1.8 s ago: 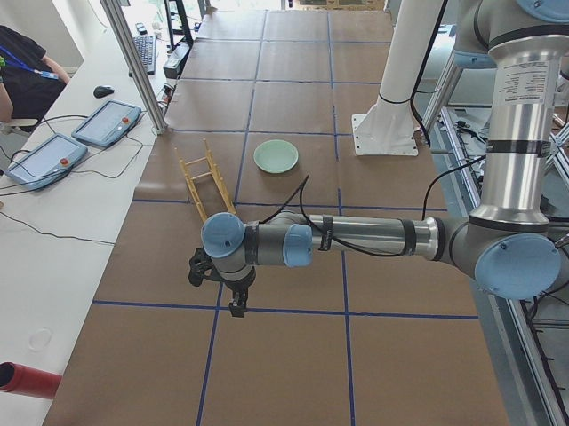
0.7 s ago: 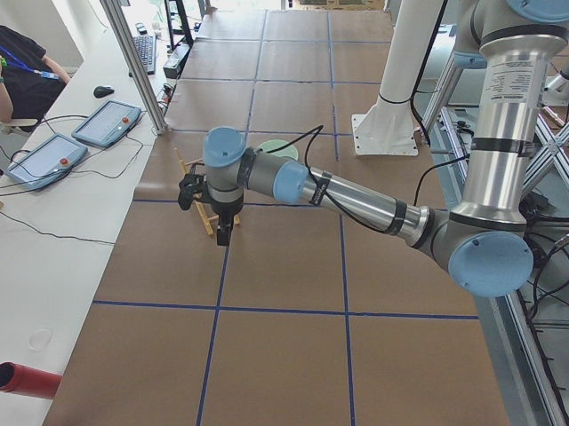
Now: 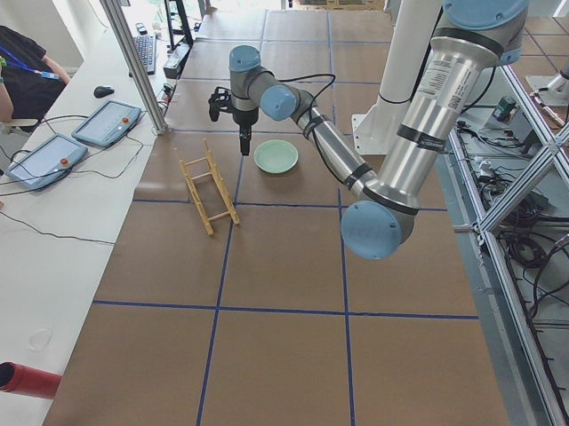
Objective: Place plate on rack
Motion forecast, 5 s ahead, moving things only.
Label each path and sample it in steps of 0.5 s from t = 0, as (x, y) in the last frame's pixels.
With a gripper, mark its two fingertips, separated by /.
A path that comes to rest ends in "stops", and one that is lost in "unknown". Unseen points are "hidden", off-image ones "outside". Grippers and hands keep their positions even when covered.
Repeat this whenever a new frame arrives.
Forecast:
light green plate: (276, 156) (276, 156) (276, 156) (276, 156) (276, 156) (276, 156) (275, 156) (272, 154) (266, 138) (241, 119) (214, 99)
robot's left gripper: (246, 154)/(247, 134) (256, 131)/(257, 115) (267, 134)/(268, 121) (274, 144)/(274, 132) (273, 148)/(273, 136) (273, 150)/(273, 139) (273, 147)/(273, 144) (272, 141)/(272, 141) (267, 123)/(267, 122) (236, 93)/(236, 93) (213, 69)/(213, 69)

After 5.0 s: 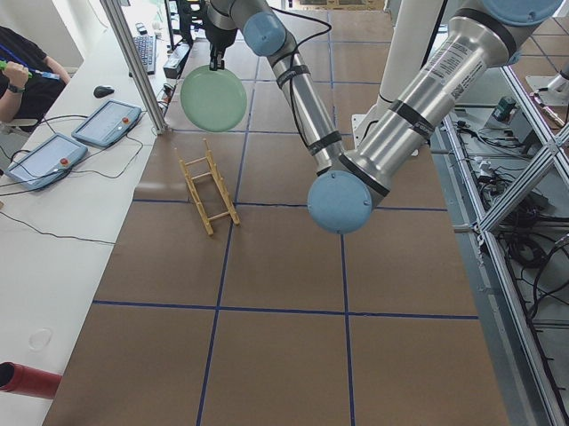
light green plate: (213, 99) (216, 112) (209, 115) (200, 117) (195, 122) (191, 127) (188, 132) (188, 139) (189, 144) (191, 147) (192, 150)
robot's left gripper: (213, 70)/(213, 69) (215, 83)/(215, 82) (202, 86)/(202, 85) (201, 93)/(201, 92) (191, 96)/(191, 95) (190, 102)/(190, 101) (189, 109)/(189, 108) (188, 118)/(188, 117) (190, 125)/(190, 124) (191, 134)/(189, 122) (192, 142)/(189, 117)

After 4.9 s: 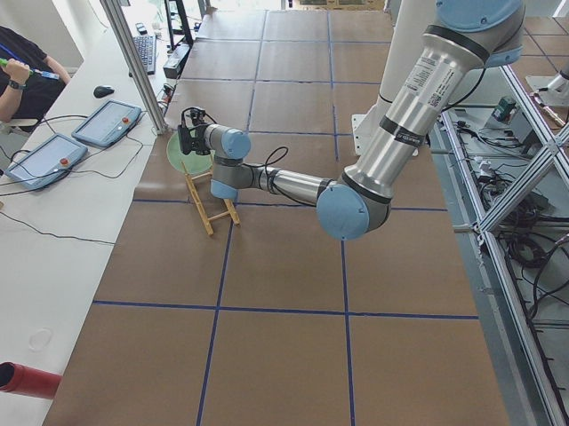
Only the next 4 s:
robot's left gripper: (192, 142)/(189, 117) (190, 152)/(191, 126) (189, 176)/(197, 150) (199, 211)/(212, 186) (201, 264)/(218, 241) (220, 303)/(234, 274) (239, 316)/(247, 285) (241, 303)/(248, 272) (238, 305)/(246, 274)

